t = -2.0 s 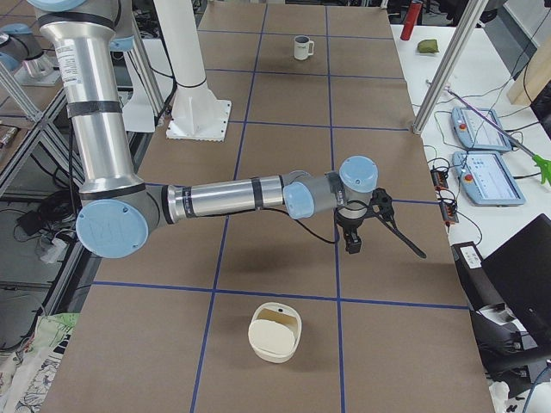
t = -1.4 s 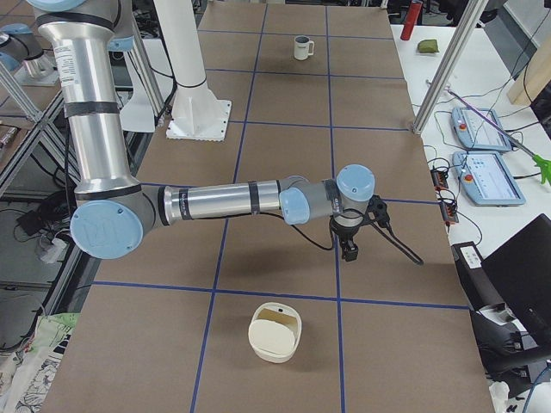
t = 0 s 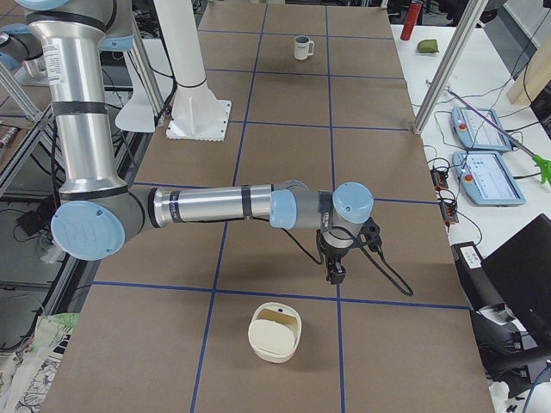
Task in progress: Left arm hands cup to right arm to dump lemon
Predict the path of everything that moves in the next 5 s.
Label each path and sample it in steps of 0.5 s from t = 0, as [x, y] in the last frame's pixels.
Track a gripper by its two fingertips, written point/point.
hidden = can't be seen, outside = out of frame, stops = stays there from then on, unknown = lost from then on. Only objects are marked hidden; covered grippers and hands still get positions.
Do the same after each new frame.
white mug: [302, 48] [302, 48] [302, 48] [302, 48] [302, 48] [302, 48] [302, 48] [309, 48] [318, 47] [317, 65] [318, 81]
robot's left gripper: [313, 0]/[313, 6] [312, 8]/[313, 13] [307, 25]/[307, 30] [298, 33]/[297, 39] [295, 37]/[295, 43] [297, 40]/[297, 46] [297, 45]/[297, 48] [299, 45]/[300, 45] [311, 44]/[312, 44] [308, 61]/[308, 61] [311, 76]/[311, 76]
robot's right gripper: [318, 248]/[326, 277] [308, 242]/[316, 270] [301, 242]/[309, 271] [300, 240]/[307, 268] [299, 239]/[306, 268] [297, 239]/[304, 268] [297, 237]/[304, 266] [297, 234]/[305, 262] [304, 212]/[314, 239] [316, 189]/[328, 214] [330, 162]/[340, 185]

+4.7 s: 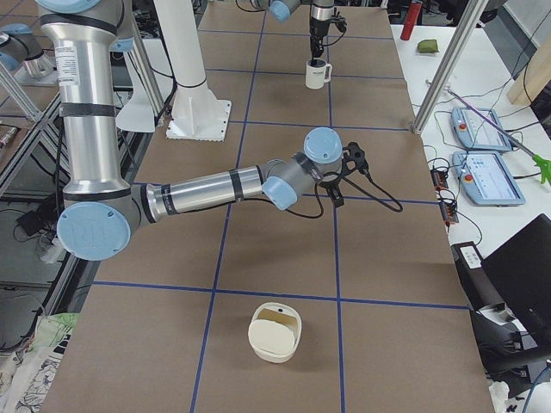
white mug: [317, 74] [319, 88] [324, 97] [325, 99] [324, 99] [323, 99] [321, 100] [317, 102] [315, 103] stops
robot's left gripper: [310, 68]/[310, 69] [311, 83]/[311, 83] [316, 91]/[317, 91] [321, 94]/[321, 95] [319, 92]/[319, 93] [315, 92]/[316, 93] [312, 94]/[312, 94] [309, 95]/[309, 96] [305, 98]/[305, 99] stops
robot's right gripper: [323, 178]/[335, 202] [329, 144]/[339, 166] [312, 123]/[322, 142] [290, 107]/[299, 123] [290, 103]/[299, 117] [296, 102]/[305, 115] [300, 102]/[308, 115] [304, 101]/[312, 115] stops

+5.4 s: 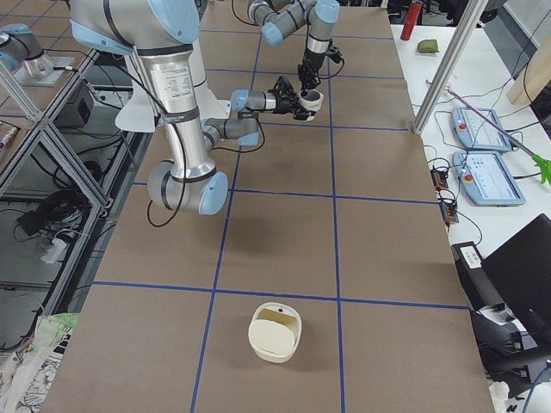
white mug: [311, 104] [313, 116] [315, 129] [317, 149] [316, 179] [315, 210] [313, 240] [285, 276] [281, 280] [280, 285] [280, 291]
yellow lemon: hidden hidden hidden hidden hidden hidden [308, 242] [280, 274] hidden hidden hidden
robot's left gripper: [300, 98]/[301, 99] [301, 81]/[310, 89] [307, 70]/[319, 78] stops
robot's right gripper: [307, 101]/[314, 114] [308, 103]/[315, 114] [312, 117]/[320, 131] [317, 150]/[324, 167] [331, 171]/[336, 191] [334, 201]/[335, 225] [309, 236]/[307, 263] [291, 259]/[284, 284] [289, 269]/[279, 287] [297, 277]/[284, 288] [295, 285]/[282, 288]

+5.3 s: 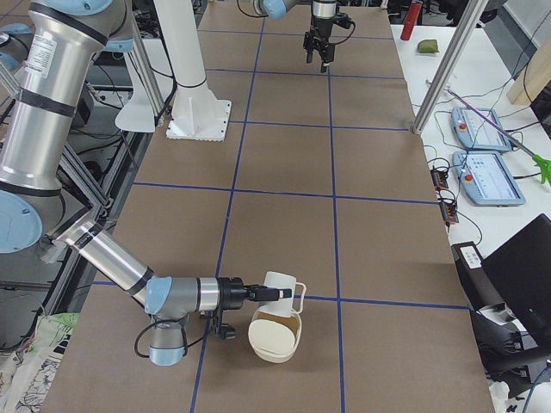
white mug: [281, 295] [281, 297] [282, 294] [286, 282] [296, 266] [325, 239] [344, 209] [353, 177] [363, 145] [346, 126] [329, 108]
robot's left gripper: [306, 68]/[319, 76] [306, 61]/[319, 69] [307, 59]/[321, 67] [307, 60]/[321, 68] [307, 60]/[320, 68] [308, 61]/[321, 69] [308, 62]/[322, 70] [311, 61]/[324, 69] [314, 63]/[327, 72] [318, 70]/[330, 80] [321, 75]/[331, 86]
robot's right gripper: [293, 292]/[280, 290] [289, 296]/[277, 288] [293, 300]/[281, 288] [293, 291]/[281, 280] [306, 268]/[293, 262] [339, 238]/[323, 239] [363, 200]/[348, 214] [371, 166]/[364, 189] [362, 138]/[364, 159] [337, 117]/[342, 133] [323, 105]/[330, 118]

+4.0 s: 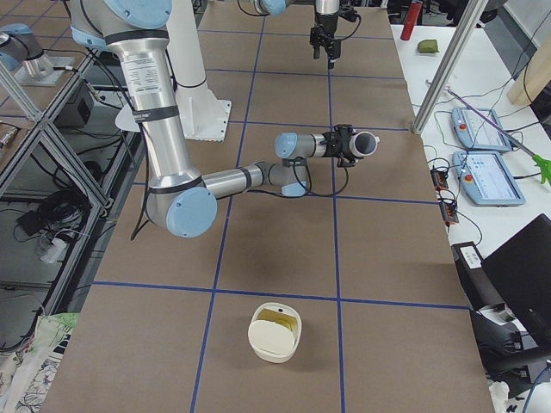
white mug: [363, 144] [346, 126] [328, 108] [323, 101] stops
robot's left gripper: [314, 63]/[327, 72] [319, 70]/[330, 81] [321, 75]/[330, 86] [315, 80]/[324, 91] [312, 84]/[319, 93] [312, 85]/[318, 93] [312, 87]/[316, 93] stops
robot's right gripper: [361, 137]/[363, 159] [337, 116]/[342, 132] [323, 105]/[329, 118] [320, 100]/[326, 113] [321, 99]/[327, 112] stops

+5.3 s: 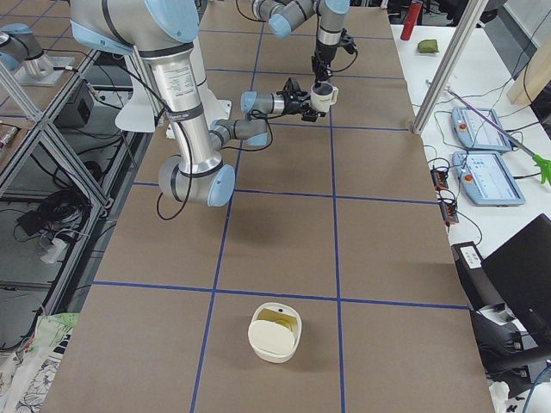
white mug: [323, 97] [322, 85] [320, 73] [317, 63] [310, 56] [305, 47] [301, 41] [298, 45] stops
robot's left gripper: [314, 90]/[314, 90] [320, 81]/[320, 82] [321, 64]/[322, 64] [308, 56]/[308, 57] [305, 50]/[305, 51] [302, 37]/[302, 37] [297, 37]/[297, 37] [294, 40]/[294, 41] [296, 36]/[294, 42] [304, 19]/[301, 27] [309, 4]/[308, 12]
robot's right gripper: [319, 99]/[325, 114] [315, 109]/[321, 123] [316, 113]/[322, 128] [326, 129]/[333, 143] [337, 149]/[346, 165] [347, 167]/[357, 187] [349, 175]/[359, 198] [349, 175]/[359, 198] [349, 175]/[358, 198] [349, 188]/[359, 211] [341, 212]/[352, 237]

